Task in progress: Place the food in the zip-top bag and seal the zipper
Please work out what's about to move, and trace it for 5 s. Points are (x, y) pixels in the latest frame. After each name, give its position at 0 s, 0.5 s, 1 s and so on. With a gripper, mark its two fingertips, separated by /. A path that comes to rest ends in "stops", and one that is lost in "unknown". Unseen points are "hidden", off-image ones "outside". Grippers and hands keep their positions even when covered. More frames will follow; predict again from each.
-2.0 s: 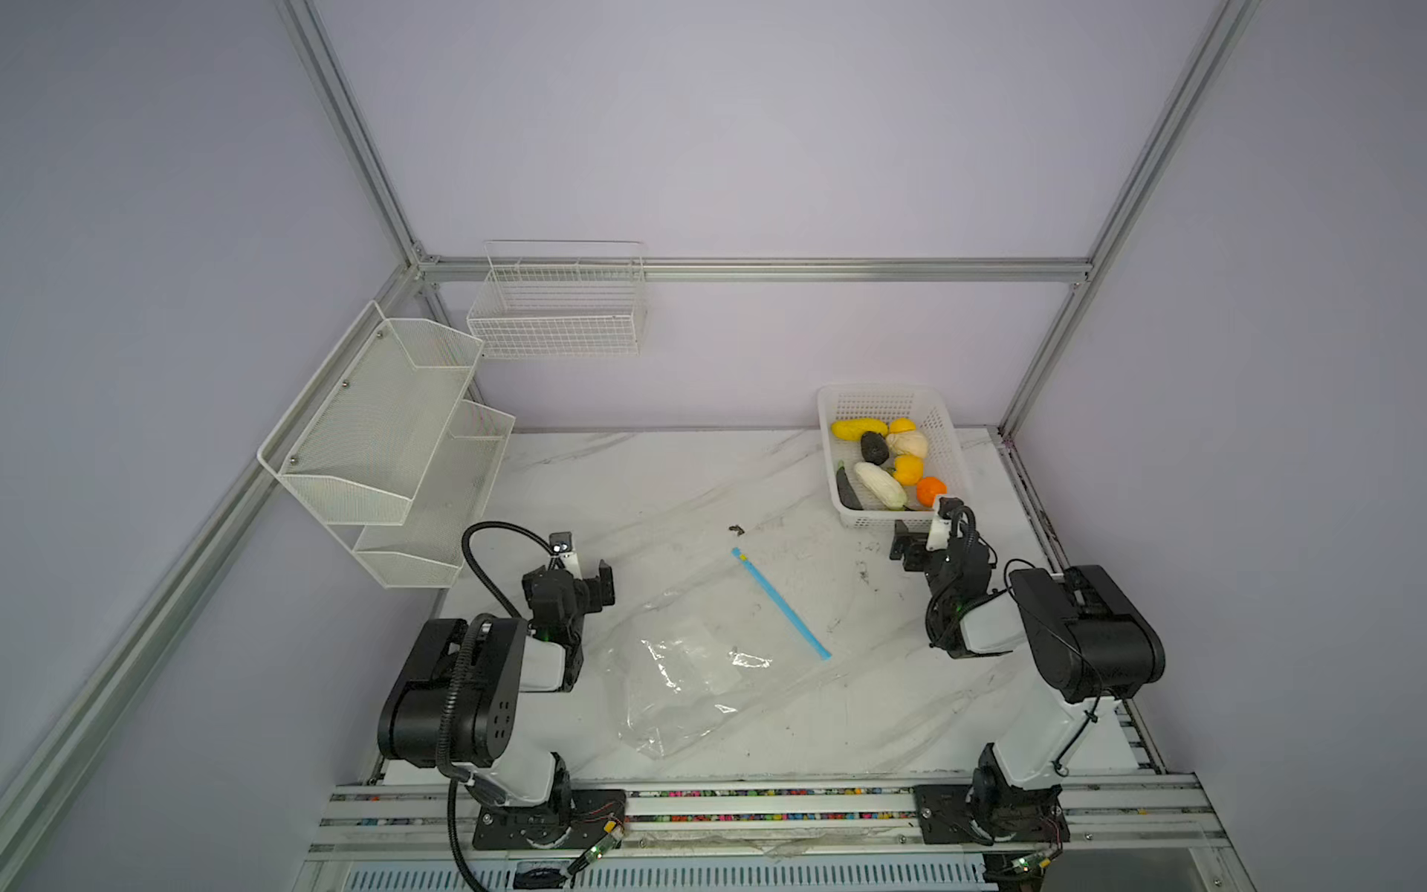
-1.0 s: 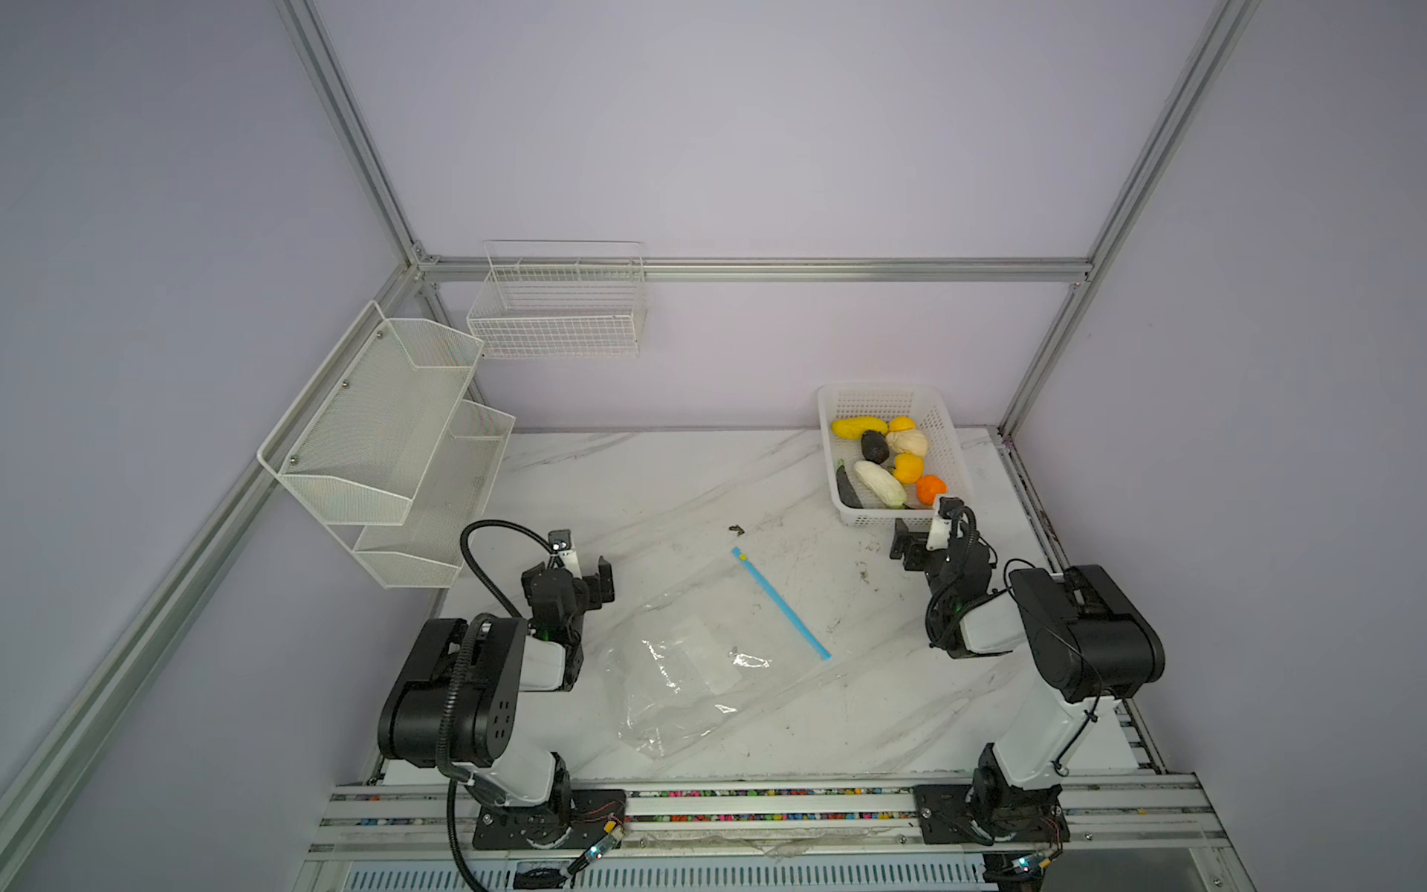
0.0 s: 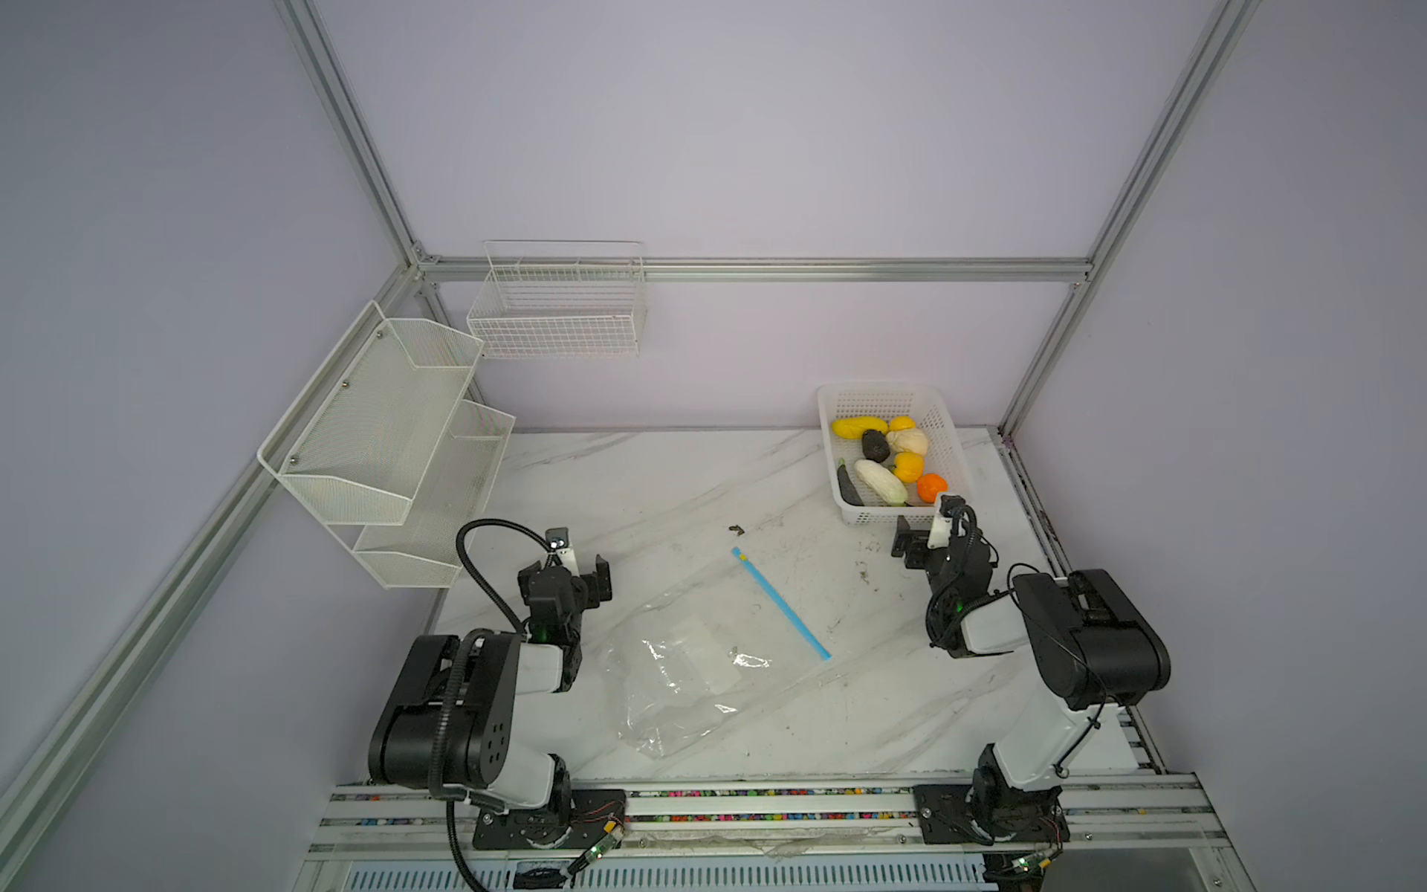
clear zip-top bag with blue zipper: (705, 653) (705, 653) (705, 653) (705, 653) (705, 653) (705, 652) (703, 648) (693, 641) (681, 637) stops
yellow-orange round fruit: (907, 466) (901, 468) (894, 487) stops
robot's left gripper: (543, 563)/(597, 559) (559, 532)/(616, 524) (612, 588)/(663, 574) (632, 642)/(682, 621) (634, 687)/(681, 659) (643, 683)/(690, 658) (645, 657)/(694, 639) (639, 631)/(689, 616) (641, 611)/(691, 598) (696, 608)/(733, 600) (706, 618)/(738, 611)
robot's right gripper: (900, 516)/(952, 517) (866, 464)/(920, 468) (827, 534)/(874, 533) (797, 585)/(834, 580) (782, 614)/(814, 605) (787, 629)/(817, 623) (788, 641)/(817, 637) (781, 661)/(805, 660) (765, 672)/(785, 671) (771, 649)/(786, 651) (774, 645)/(785, 647)

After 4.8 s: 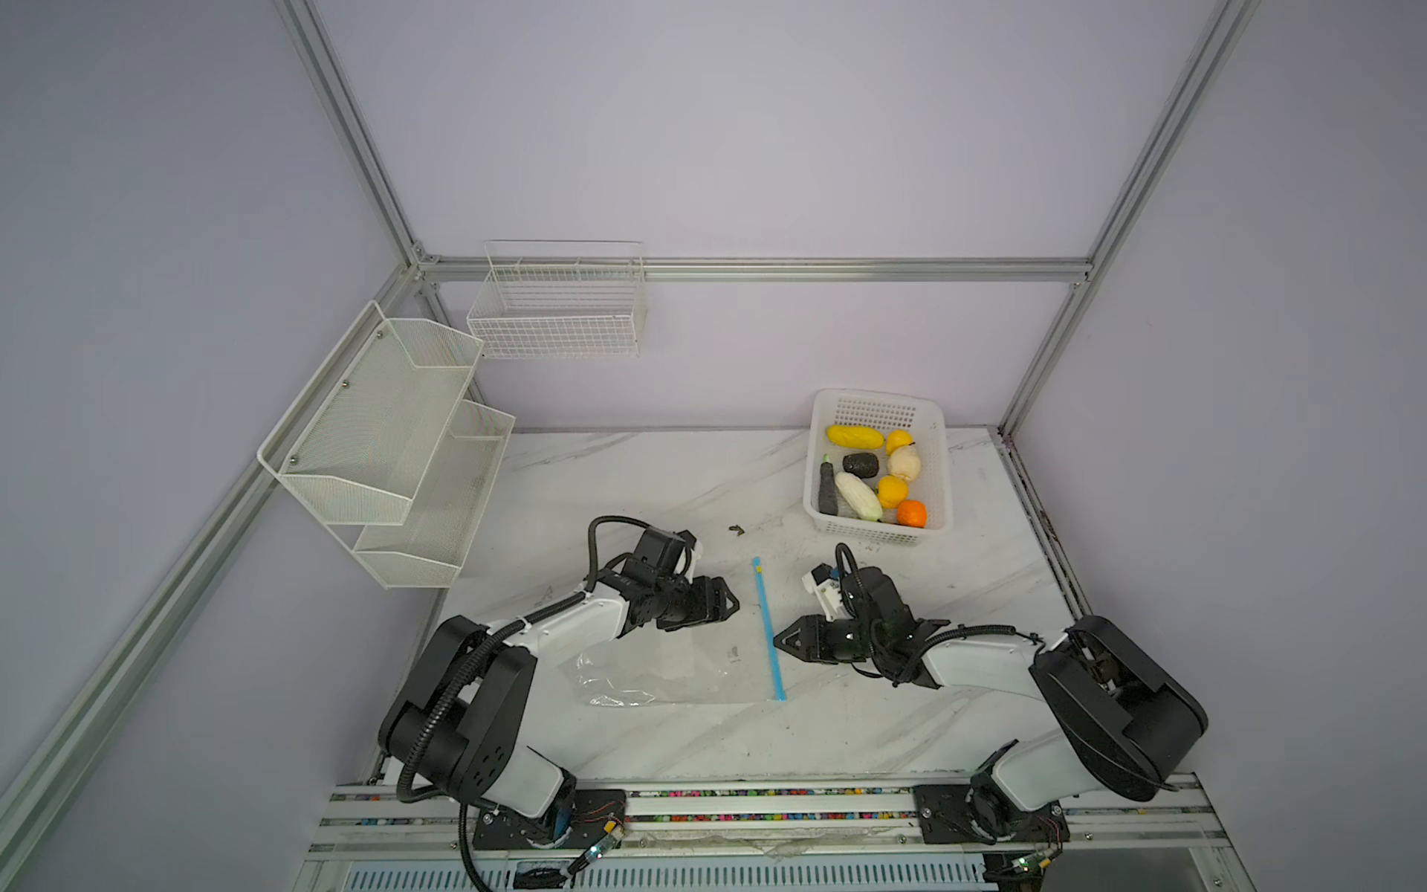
robot's left gripper: (704, 614)/(738, 607) (709, 625)/(737, 618) (714, 624)/(740, 617) (715, 625)/(740, 619) (710, 632)/(736, 624) (720, 606)/(746, 598) (740, 609)/(766, 603) (749, 608)/(765, 606) (745, 610)/(750, 609) (741, 611)/(741, 610) (735, 612)/(736, 611)
robot's right gripper: (776, 642)/(787, 645) (773, 649)/(784, 652) (772, 652)/(781, 654) (765, 649)/(771, 650) (761, 650)/(763, 650) (762, 632)/(762, 632) (751, 631)/(752, 630) (747, 633)/(747, 632) (745, 636)/(745, 635) (745, 637)/(752, 633) (749, 593)/(766, 589)

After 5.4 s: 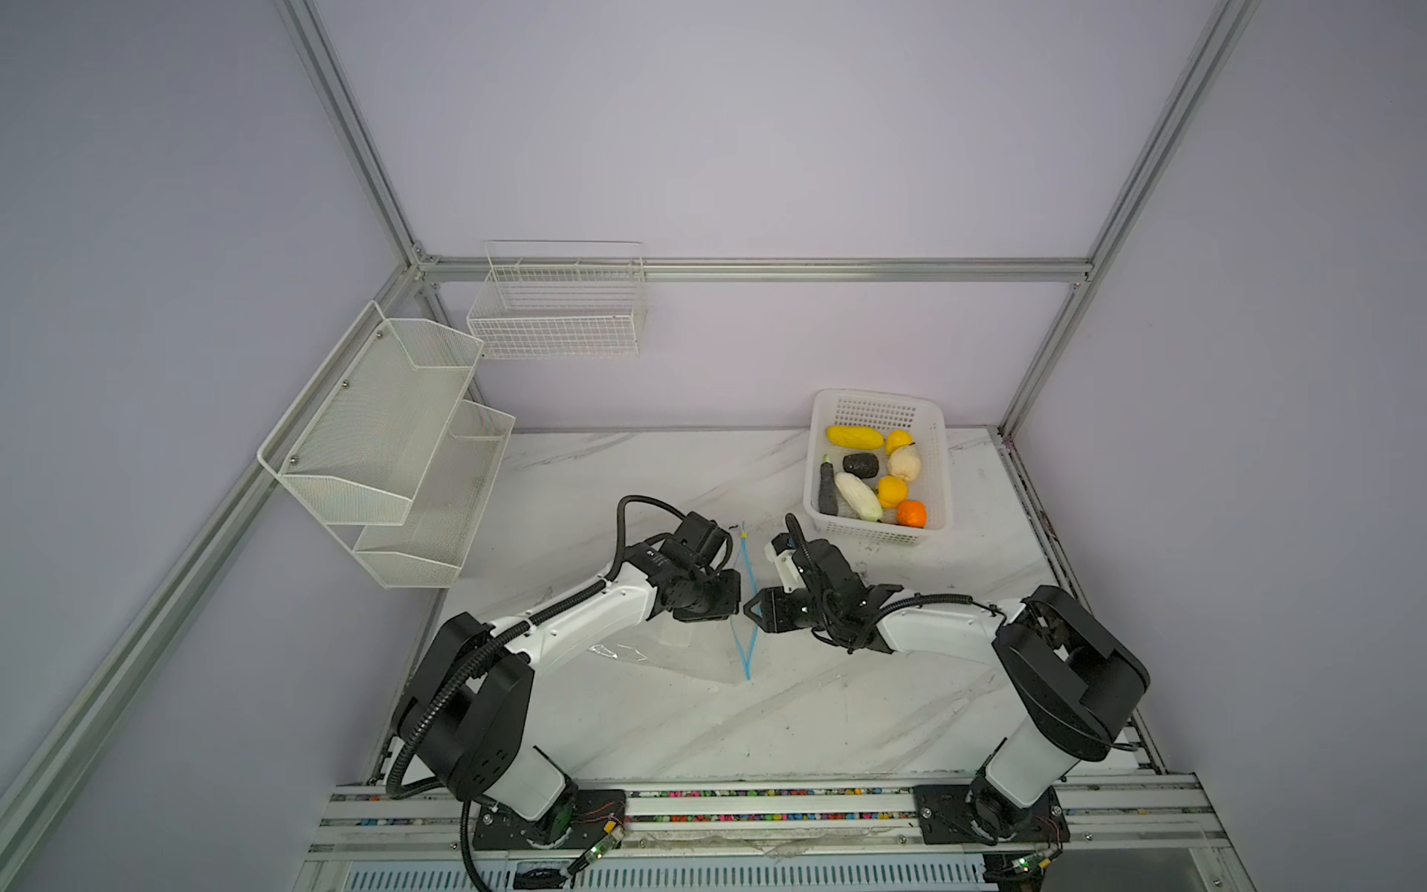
robot's right gripper: (745, 609)/(761, 607) (736, 608)/(751, 606) (725, 604)/(740, 601) (739, 601)/(757, 598) (786, 541)/(807, 541) (848, 474)/(872, 477) (885, 461)/(914, 464) (880, 476)/(914, 479) (877, 484)/(915, 486) stops

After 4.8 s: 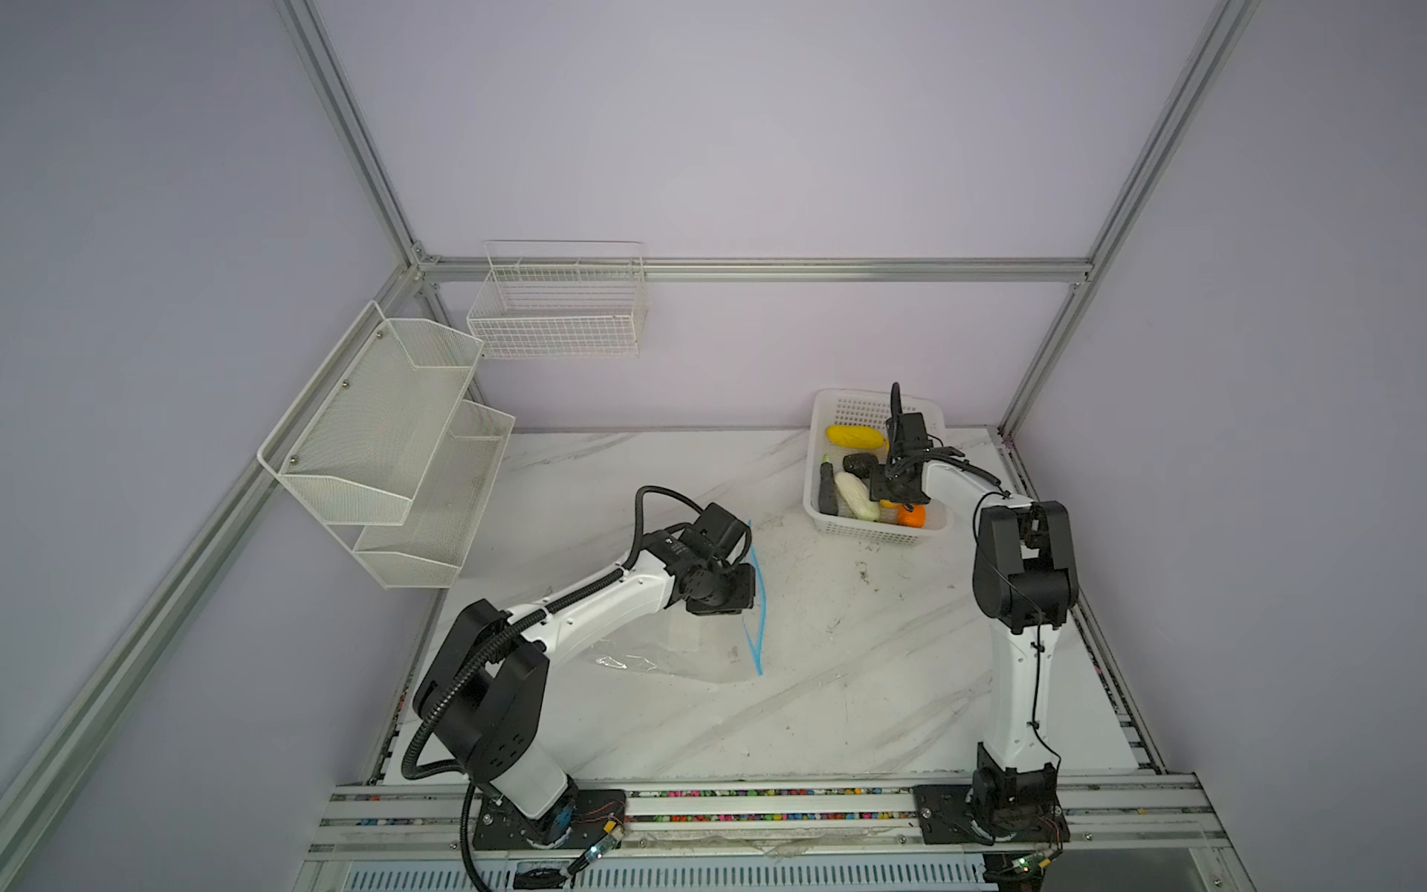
yellow-orange round fruit: (890, 497) (888, 486) (887, 474) (872, 473) (812, 536) (789, 565) (781, 581) (775, 591) (775, 595) (778, 597) (763, 600)
robot's left gripper: (745, 602)/(746, 602) (745, 602)/(746, 602) (746, 601)/(747, 601) (748, 603)/(749, 603) (753, 595)/(754, 595) (755, 593)/(756, 592) (756, 593)/(757, 593) (756, 592)/(757, 592) (763, 585)/(765, 584) stops
robot's right gripper: (878, 489)/(908, 490) (879, 481)/(906, 483) (879, 465)/(906, 467) (869, 466)/(895, 470) (796, 530)/(817, 529) (783, 561)/(799, 562) (769, 573)/(782, 574) (767, 585)/(782, 586) stops

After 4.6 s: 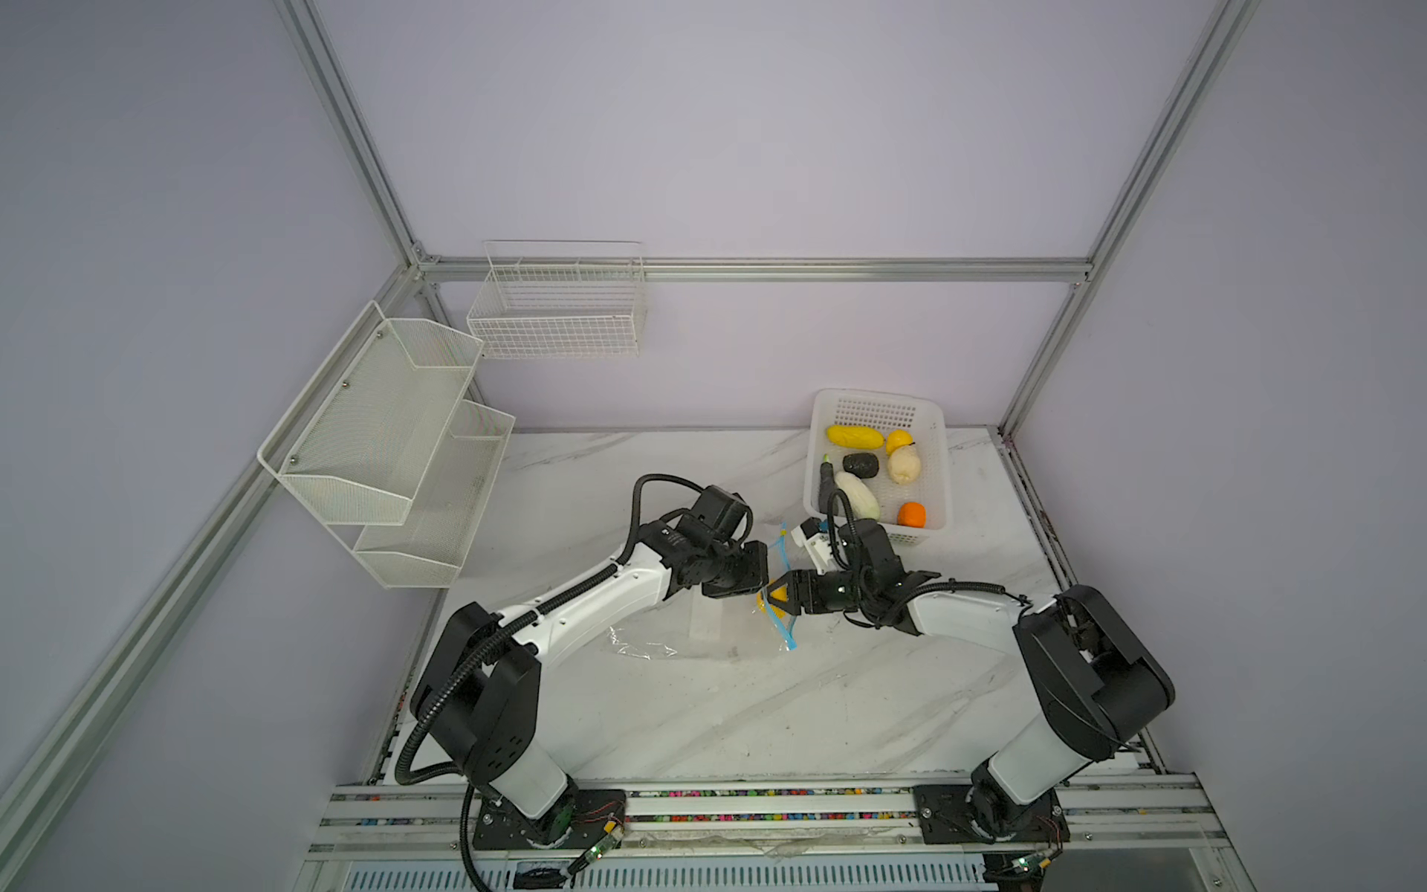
yellow-orange round fruit: (778, 598) (759, 600) (745, 599) stops
robot's right gripper: (763, 596)/(783, 595) (765, 593)/(787, 592) (786, 551)/(810, 549) (833, 469)/(865, 470) (838, 464)/(869, 463) (839, 453)/(877, 452) (838, 457)/(881, 456) (844, 457)/(878, 457) (845, 456)/(877, 456) (854, 434)/(887, 437) (827, 477)/(857, 481)

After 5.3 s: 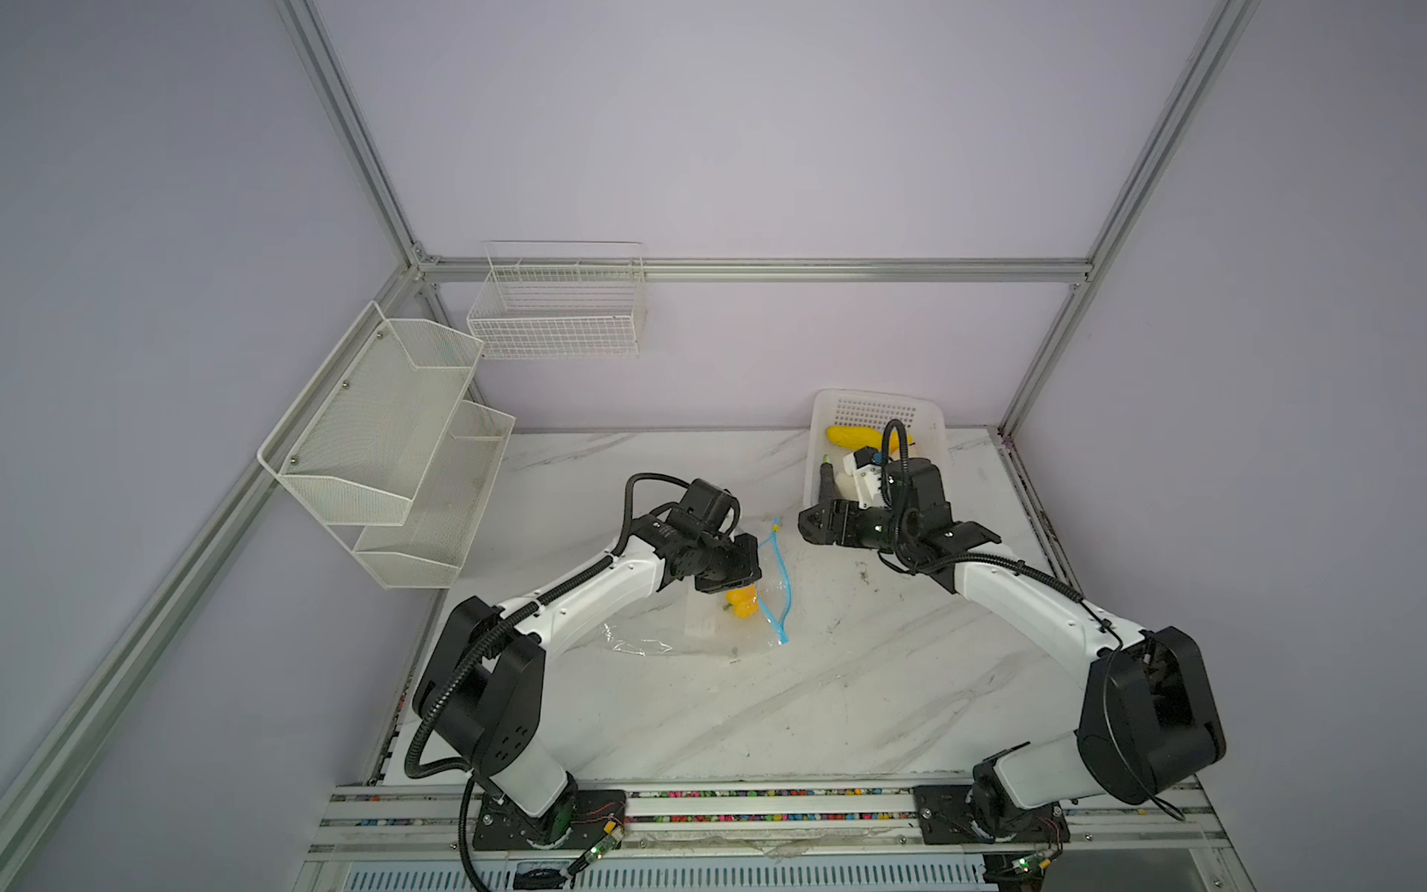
yellow-orange round fruit: (742, 602) (742, 601) (742, 594) (742, 593) (721, 589) (700, 584) stops
dark avocado: (816, 524) (792, 564) (780, 573) (776, 579) (752, 586) (729, 593) stops
robot's right gripper: (801, 516)/(827, 520) (772, 561)/(795, 564) (763, 568)/(786, 571) (760, 573)/(783, 577) (757, 575)/(784, 578) (755, 567)/(782, 569) (784, 514)/(813, 516) (828, 454)/(866, 455) (862, 441)/(899, 442) (877, 445)/(916, 445) (882, 453)/(921, 452)

